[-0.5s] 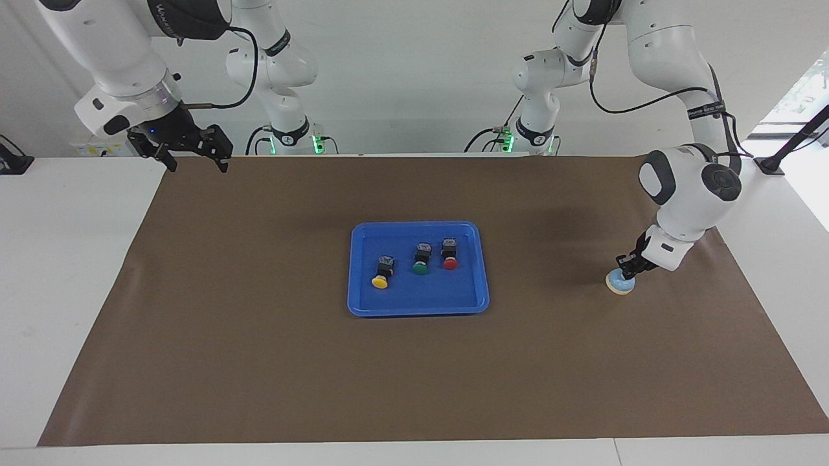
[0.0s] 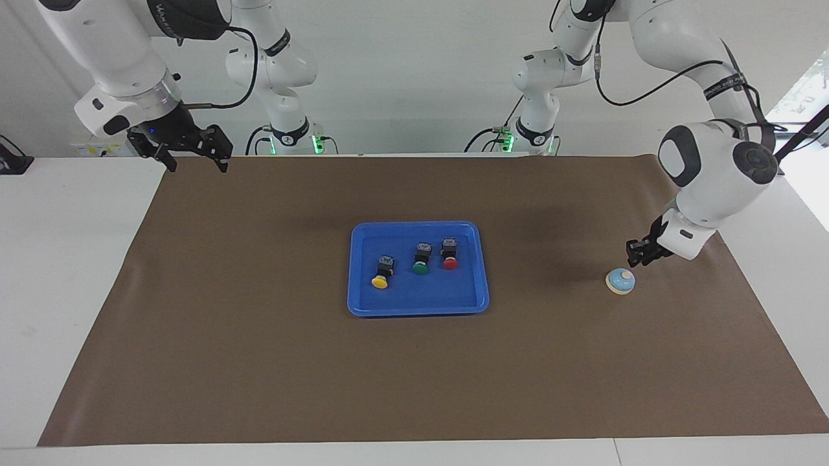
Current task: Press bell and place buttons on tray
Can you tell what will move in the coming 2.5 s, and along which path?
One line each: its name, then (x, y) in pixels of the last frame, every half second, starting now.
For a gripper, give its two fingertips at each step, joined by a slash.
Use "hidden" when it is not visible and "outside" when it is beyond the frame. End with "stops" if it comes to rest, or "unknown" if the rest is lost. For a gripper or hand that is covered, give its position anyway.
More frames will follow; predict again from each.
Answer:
robot's left gripper: (635, 269)/(638, 268) (629, 233)/(666, 228) (626, 185)/(667, 180) (618, 181)/(658, 177) stops

